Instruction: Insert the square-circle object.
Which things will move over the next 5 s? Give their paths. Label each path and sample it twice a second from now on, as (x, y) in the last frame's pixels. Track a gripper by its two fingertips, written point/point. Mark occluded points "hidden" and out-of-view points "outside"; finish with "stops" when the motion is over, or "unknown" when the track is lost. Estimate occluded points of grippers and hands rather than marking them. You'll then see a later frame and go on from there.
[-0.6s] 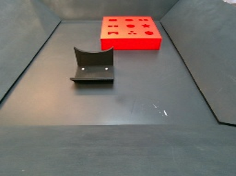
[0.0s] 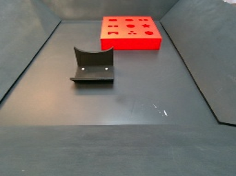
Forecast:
blue two-pronged square-circle peg: hidden hidden hidden hidden hidden (138, 2) (141, 5) (144, 8) (146, 9) (145, 9) (144, 10)
robot gripper: outside outside outside outside outside outside (135, 3)/(147, 3) (139, 8)/(150, 6) (140, 8)/(151, 7) (139, 9)/(151, 8) (138, 12)/(150, 10)

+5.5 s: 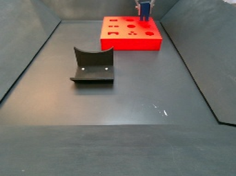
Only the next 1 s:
blue two-pronged square-circle peg: (145, 13) (143, 16) (143, 19)
robot gripper: (139, 15)/(150, 14) (138, 18)/(149, 17) (138, 21)/(148, 20)

